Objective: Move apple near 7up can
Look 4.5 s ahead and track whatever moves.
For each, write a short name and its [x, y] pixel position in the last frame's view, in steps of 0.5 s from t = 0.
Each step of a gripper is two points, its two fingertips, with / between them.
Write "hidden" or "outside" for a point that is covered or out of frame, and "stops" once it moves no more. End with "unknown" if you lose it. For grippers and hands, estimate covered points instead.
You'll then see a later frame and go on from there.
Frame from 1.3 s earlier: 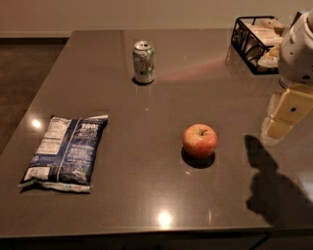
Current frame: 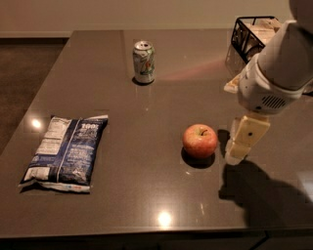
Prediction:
red apple: [200, 141] [200, 141] [200, 141] [199, 137] [195, 125] [189, 102] [182, 83] [174, 76] [166, 75] [165, 77]
robot gripper: [232, 161]/[225, 89] [215, 172]/[208, 101] [204, 170]/[200, 115] [199, 160]/[196, 122] [196, 146]/[193, 115] [188, 120]/[188, 93] [179, 98]/[181, 74] [169, 90]/[173, 68] [160, 89]/[165, 68] [158, 90]/[163, 69]

